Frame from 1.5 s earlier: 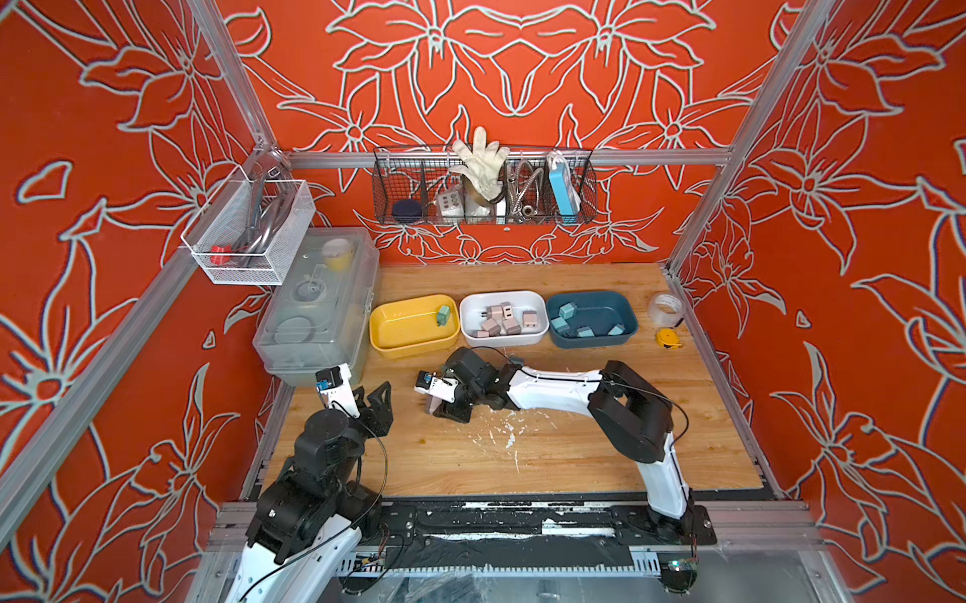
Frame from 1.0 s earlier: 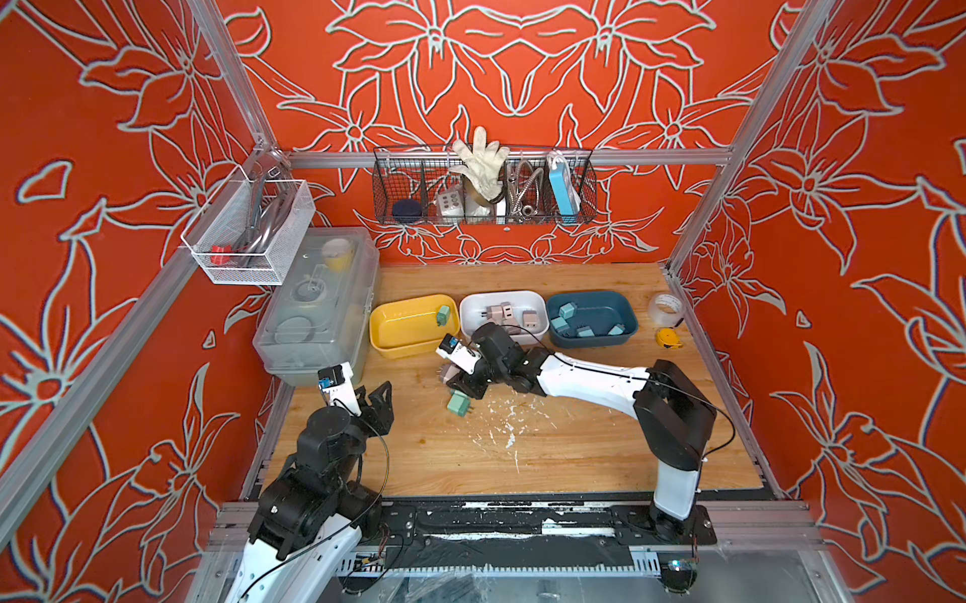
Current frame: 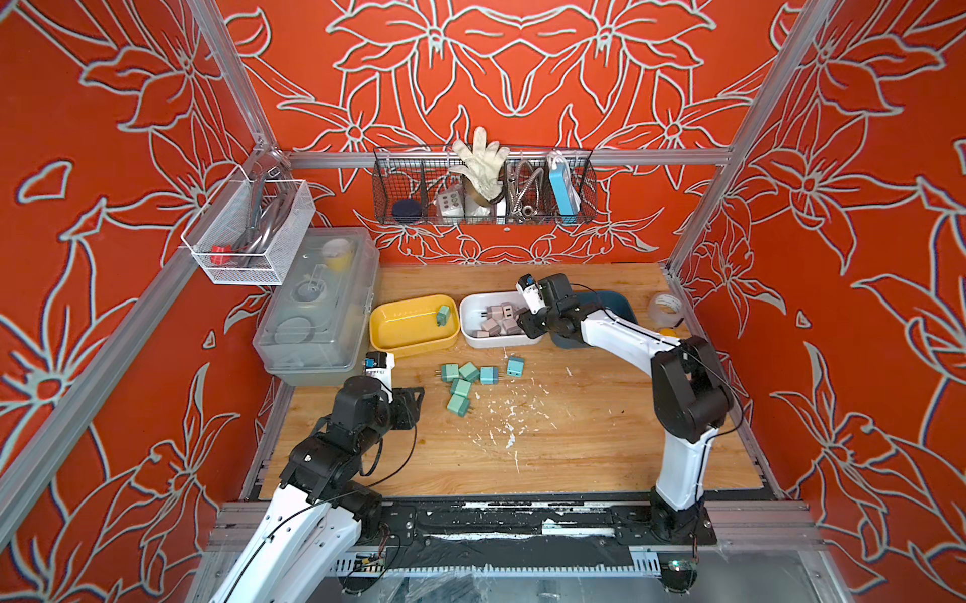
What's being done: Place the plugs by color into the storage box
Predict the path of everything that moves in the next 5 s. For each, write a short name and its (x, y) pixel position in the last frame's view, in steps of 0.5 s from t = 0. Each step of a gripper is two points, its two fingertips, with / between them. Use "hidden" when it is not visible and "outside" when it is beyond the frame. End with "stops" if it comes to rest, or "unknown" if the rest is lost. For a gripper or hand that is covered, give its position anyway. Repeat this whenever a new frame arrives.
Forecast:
robot's left gripper: (404, 391)/(423, 390) (418, 396)/(436, 396) (421, 397)/(438, 397) (427, 402)/(443, 401) (438, 414)/(460, 415) (441, 408)/(466, 409) (458, 402)/(476, 403) (459, 402)/(476, 403) (456, 407)/(473, 409) (454, 396)/(471, 397) (423, 337)/(440, 332)
robot's right gripper: (518, 322)/(531, 316) (518, 314)/(536, 306) (524, 321)/(544, 313) (521, 352)/(539, 346) (524, 360)/(541, 352) (524, 360)/(541, 350) (522, 362)/(539, 352) (522, 365)/(538, 355) (522, 366)/(538, 357) (521, 366)/(537, 356) (514, 368)/(529, 360)

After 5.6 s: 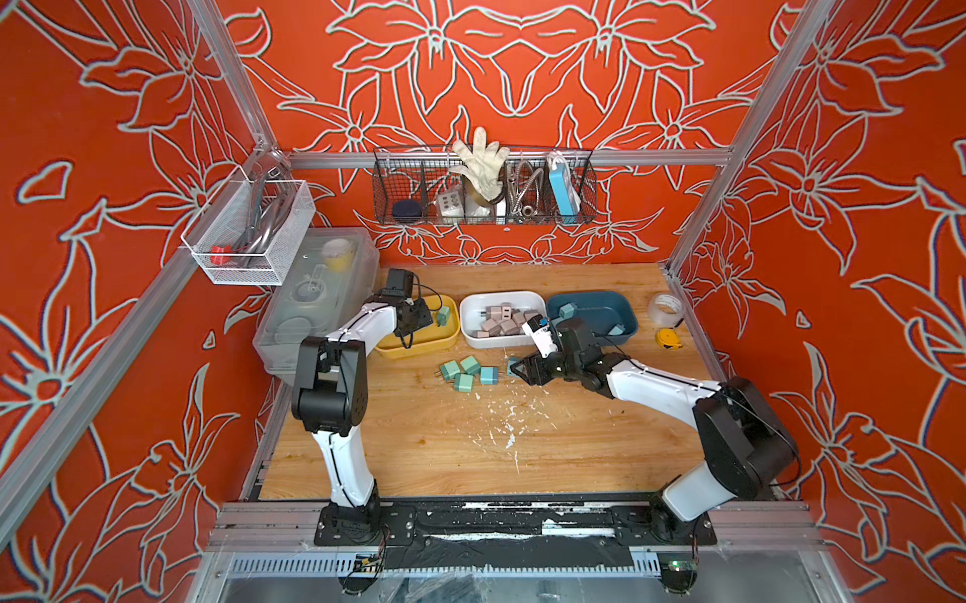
robot's left gripper: (416, 323)/(429, 316) (412, 317)/(433, 308) (412, 315)/(433, 307) (423, 346)/(445, 343) (418, 383)/(440, 384) (428, 393)/(449, 398) stops
robot's right gripper: (511, 368)/(526, 360) (510, 368)/(524, 360) (511, 364)/(525, 356) (517, 369)/(533, 360) (510, 361)/(528, 353) (515, 355)/(535, 349) (513, 358)/(534, 352) (510, 355)/(529, 349) (502, 361)/(522, 353) (492, 368)/(513, 359) (487, 377)/(505, 366)

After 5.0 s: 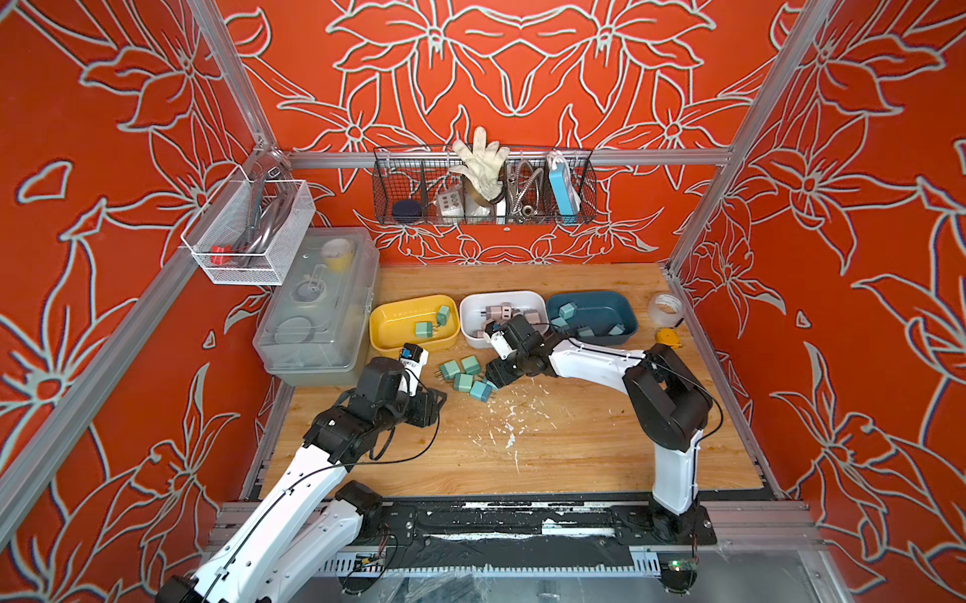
robot's left gripper: (424, 391)/(446, 397) (424, 391)/(446, 397) (424, 391)/(446, 397) (424, 391)/(446, 397) (424, 392)/(446, 397) (426, 394)/(448, 400) (450, 384)/(469, 389) (493, 357)/(510, 364) (504, 361)/(521, 369) (498, 362)/(517, 370) (490, 364)/(511, 370)
robot's right gripper: (487, 377)/(505, 366) (479, 388)/(494, 374) (482, 389)/(495, 376) (489, 390)/(503, 377) (493, 384)/(505, 374) (546, 338)/(561, 333) (584, 315)/(600, 314) (591, 308)/(606, 308) (585, 312)/(606, 312) stops

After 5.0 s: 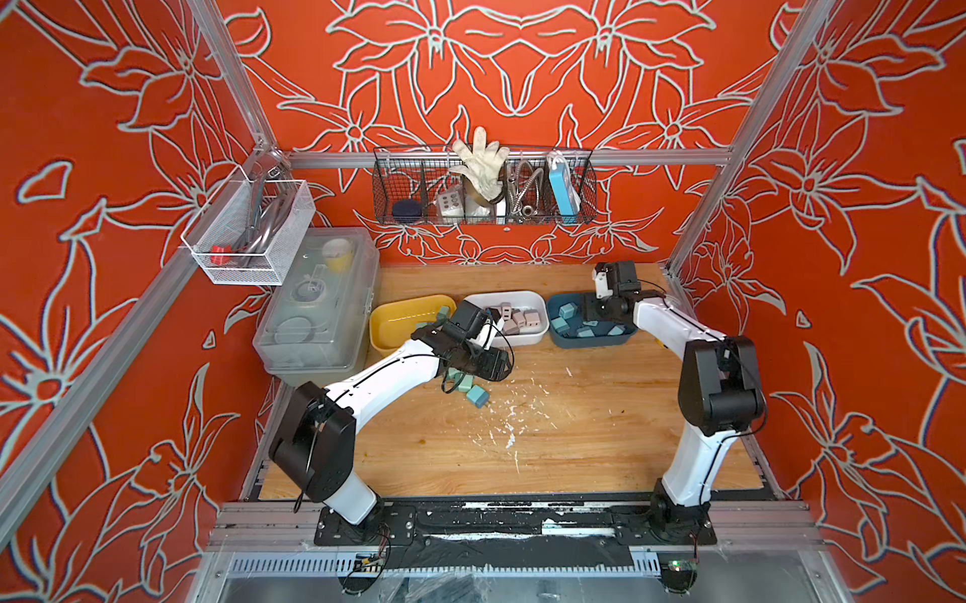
robot's left gripper: (490, 364)/(511, 370) (476, 379)/(498, 380) (458, 390)/(482, 389) (443, 401)/(468, 400) (459, 397)/(482, 395) (469, 396)/(493, 396) (479, 393)/(499, 396) (478, 395)/(502, 401) (481, 397)/(498, 402) (481, 399)/(496, 403) (472, 406)/(491, 412)
robot's right gripper: (580, 309)/(600, 309) (566, 308)/(586, 307) (513, 320)/(531, 314) (513, 357)/(530, 349) (518, 372)/(536, 364) (520, 375)/(538, 368) (522, 375)/(540, 367) stops

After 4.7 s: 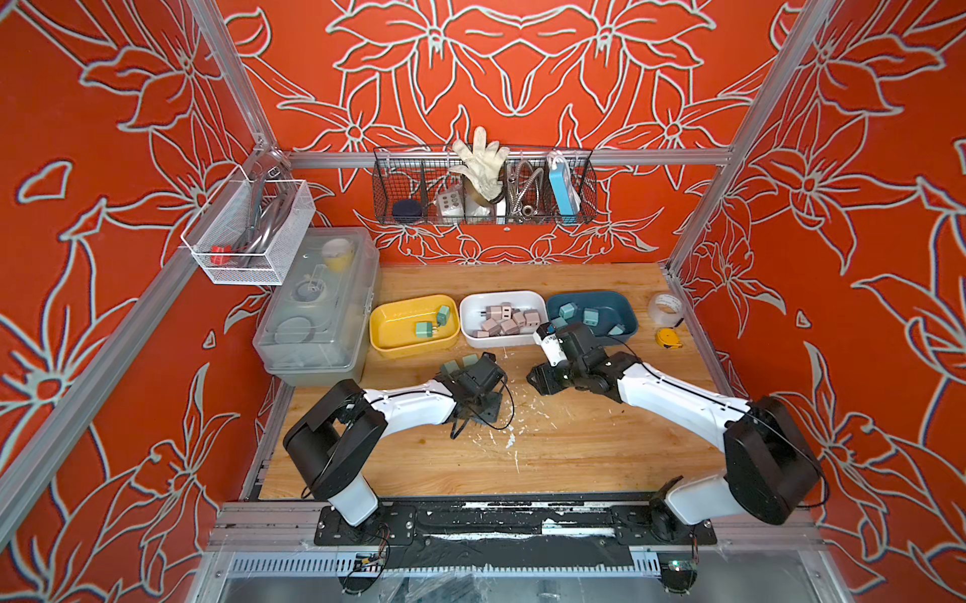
robot's left gripper: (476, 400)/(497, 406) (474, 408)/(490, 414) (475, 406)/(489, 411) (449, 351)/(464, 352) (412, 327)/(426, 324) (413, 321)/(426, 317) (445, 299)/(459, 297) (471, 304)/(484, 302) (540, 314)/(552, 315) (565, 311)/(581, 312) (557, 310)/(577, 312)
robot's right gripper: (528, 379)/(546, 371) (528, 379)/(546, 371) (528, 377)/(547, 369) (519, 370)/(536, 363) (499, 365)/(516, 357) (499, 366)/(516, 358) (523, 359)/(542, 351) (557, 356)/(578, 350) (574, 369)/(595, 365) (590, 370)/(613, 366) (580, 378)/(602, 373)

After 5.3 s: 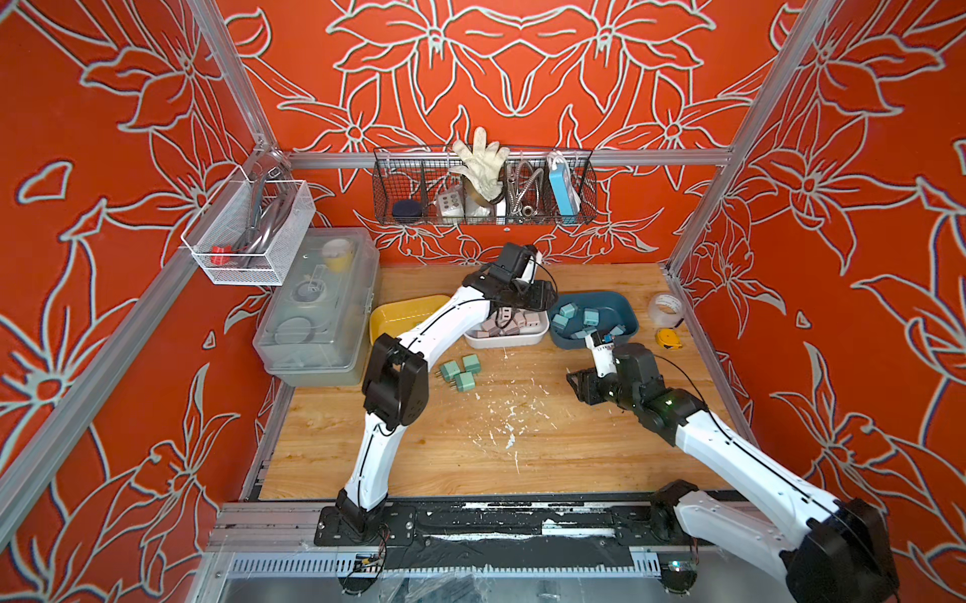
green plug: (463, 381) (463, 381) (463, 381) (463, 381) hidden hidden hidden hidden hidden (415, 332) (403, 332)
robot's left gripper: (536, 296)/(557, 296) (476, 320)/(497, 317) (421, 351)/(443, 353) (404, 382)/(427, 386) (408, 379)/(430, 384) (409, 379)/(432, 384) (412, 381)/(434, 386) (412, 381)/(434, 386) (388, 376)/(412, 377) stops
robot's right gripper: (568, 376)/(588, 371) (542, 370)/(560, 365) (508, 377)/(526, 370) (469, 386)/(488, 375) (458, 389)/(477, 377) (459, 392)/(477, 380) (457, 388)/(472, 378) (462, 390)/(476, 379) (440, 360)/(454, 349) (413, 341)/(427, 331) (410, 341)/(429, 328)

